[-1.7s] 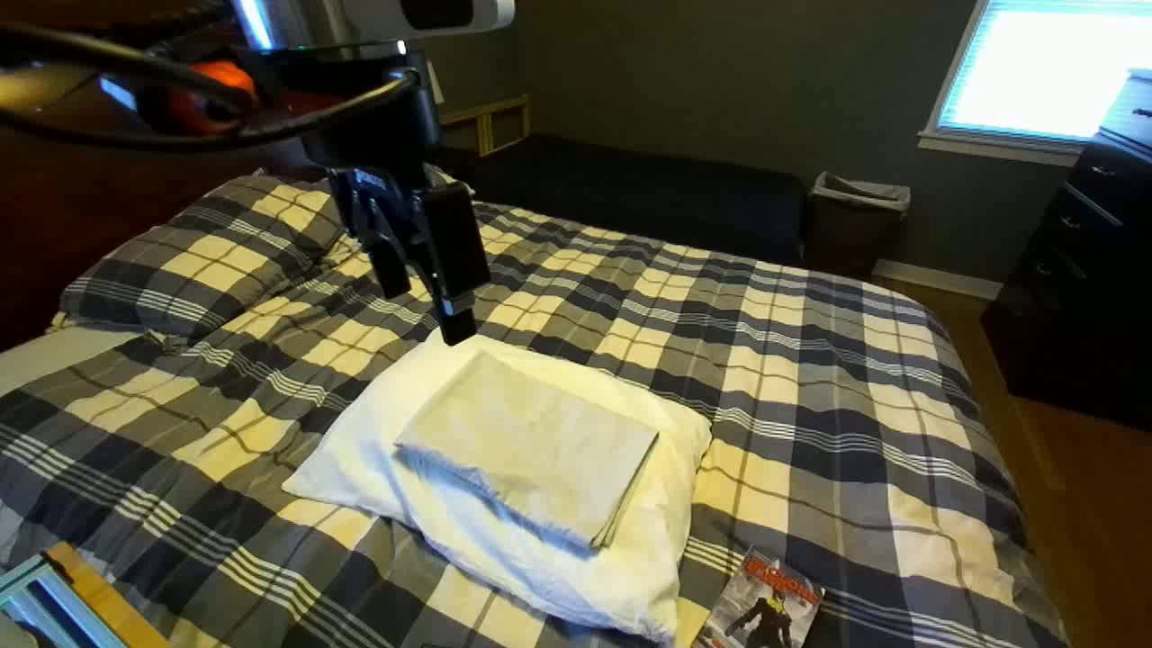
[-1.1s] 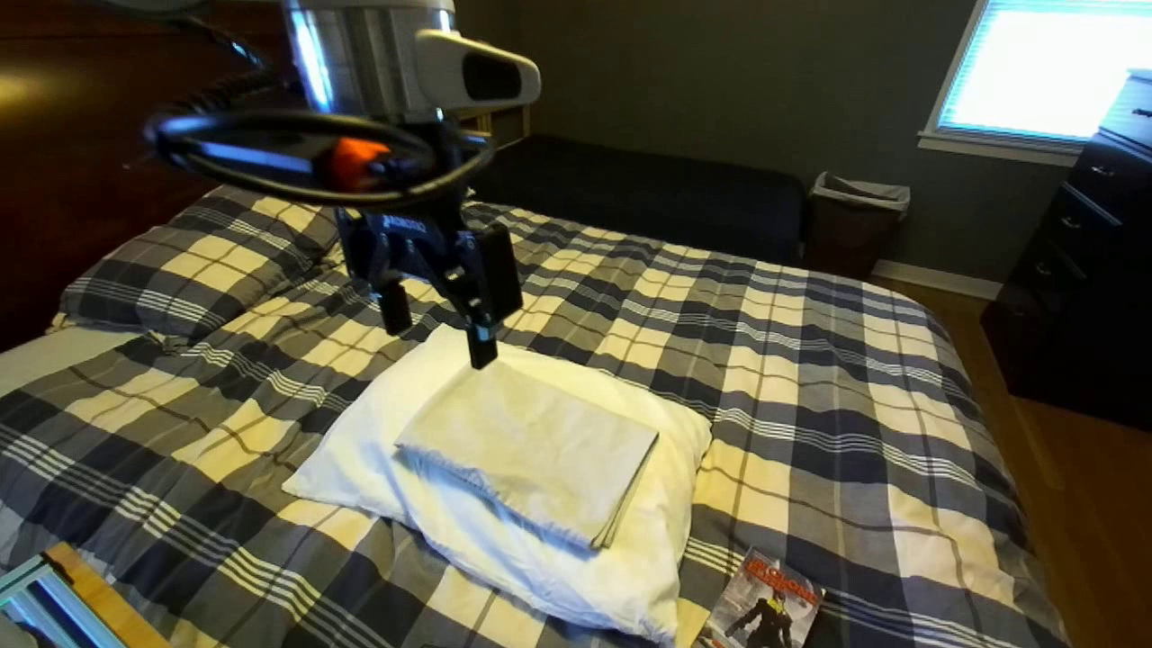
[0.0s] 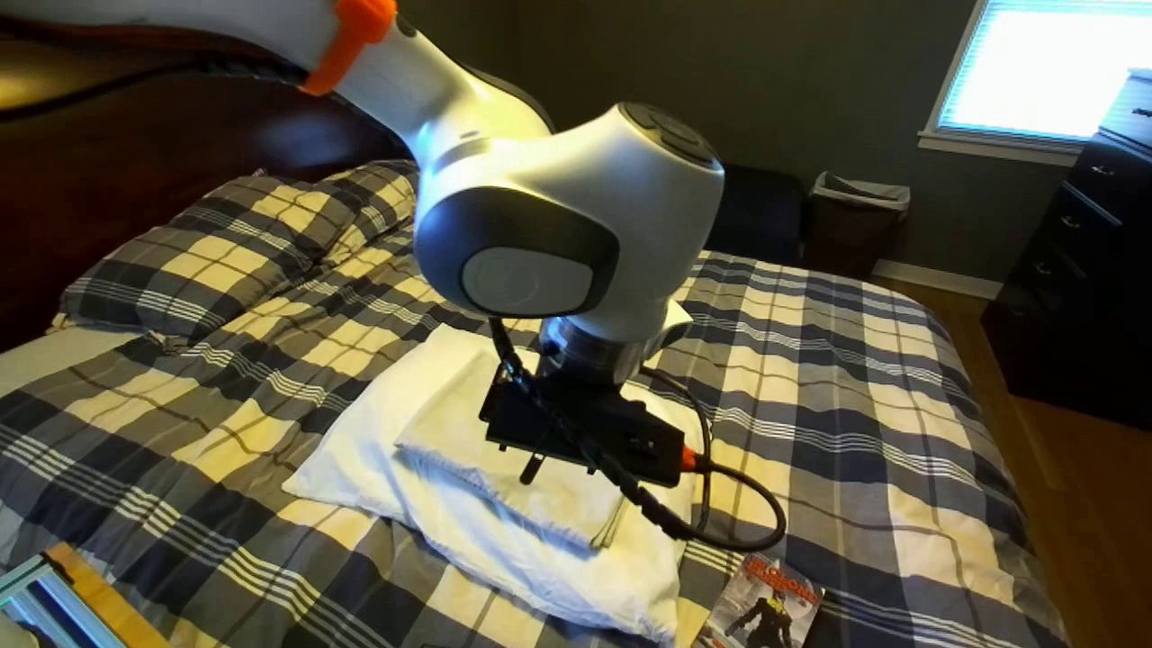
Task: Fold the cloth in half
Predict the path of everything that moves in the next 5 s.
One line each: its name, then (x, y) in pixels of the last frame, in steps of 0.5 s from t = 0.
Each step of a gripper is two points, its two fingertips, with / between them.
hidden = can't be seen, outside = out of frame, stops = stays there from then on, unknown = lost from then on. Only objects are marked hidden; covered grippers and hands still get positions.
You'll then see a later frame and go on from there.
gripper: (588, 468)/(508, 448) (594, 470)/(518, 448) (616, 493)/(549, 464) (630, 507)/(573, 476) (635, 509)/(586, 473) (642, 501)/(598, 464) (637, 495)/(596, 458) (629, 491)/(591, 456) (616, 483)/(602, 469) (605, 466)/(603, 464) (576, 442)/(573, 440)

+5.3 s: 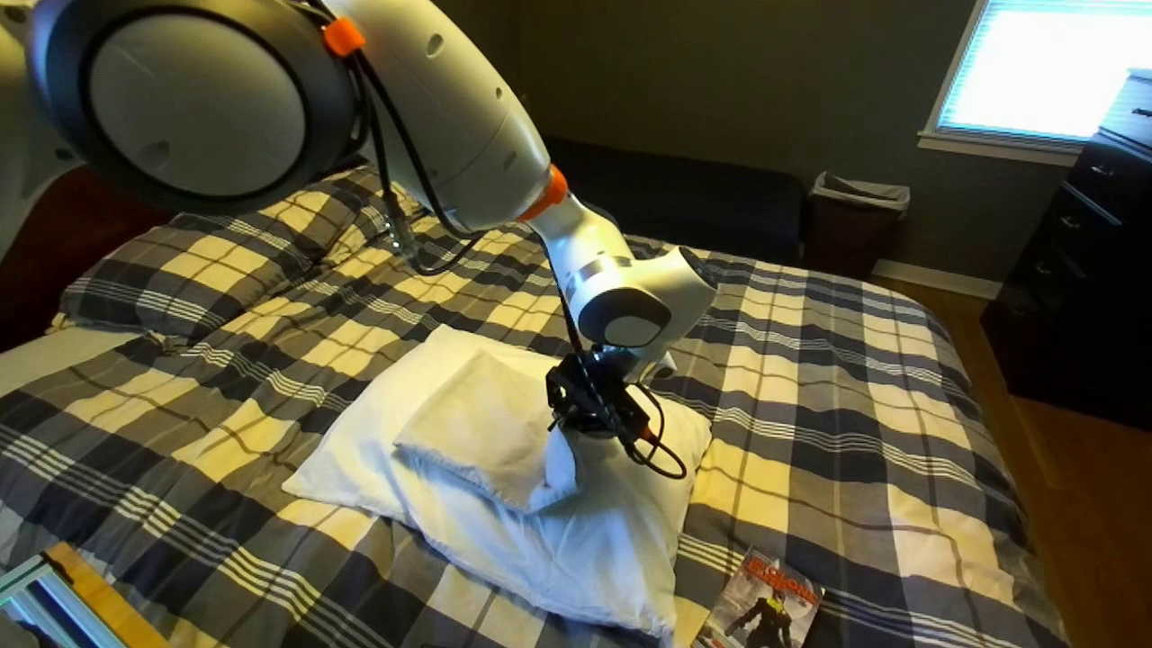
light grey cloth: (504, 432) (494, 429) (485, 424) (481, 423) (481, 423) (480, 423) stops
gripper: (557, 434)/(555, 432) (533, 422)/(531, 420) (506, 407)/(504, 405) (491, 401)/(489, 399) (494, 399)/(488, 395) (492, 394)/(490, 393) (484, 395)/(481, 394) (485, 396)/(483, 395) (482, 396)/(479, 394) (470, 384)/(467, 383) (457, 380)/(454, 379)

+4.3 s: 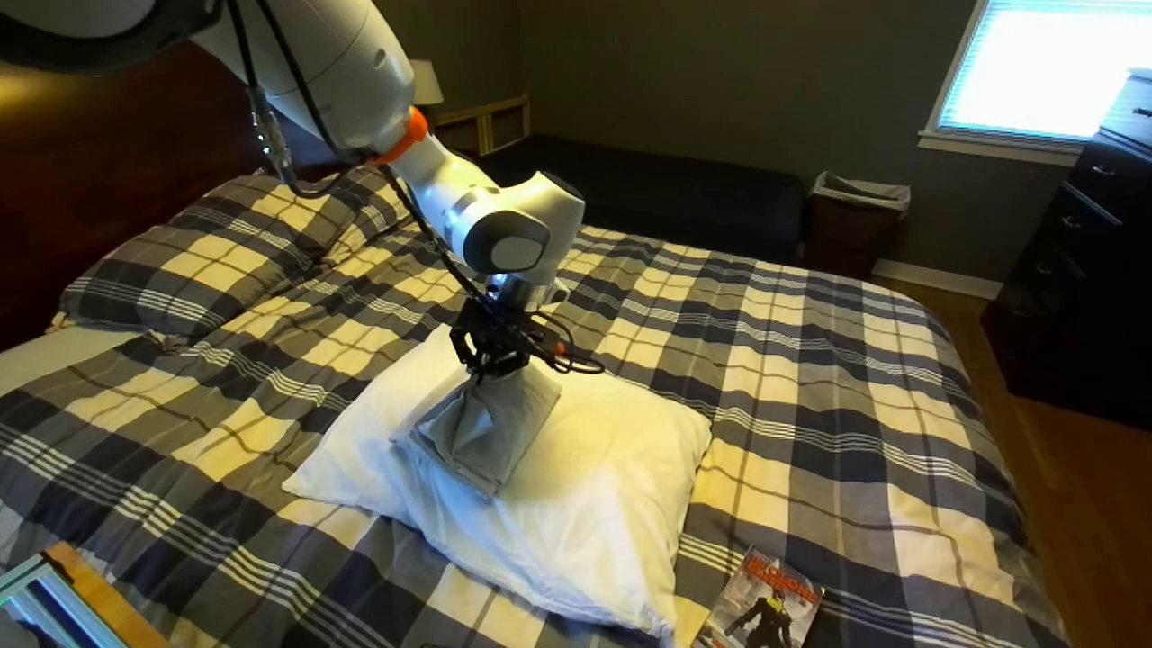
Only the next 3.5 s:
gripper: (475, 388)/(472, 387) (460, 380)/(457, 379) (452, 380)/(449, 380) (448, 378)/(444, 378) (460, 372)/(424, 368) (469, 357)/(416, 351) (471, 347)/(415, 338) (476, 342)/(418, 330)

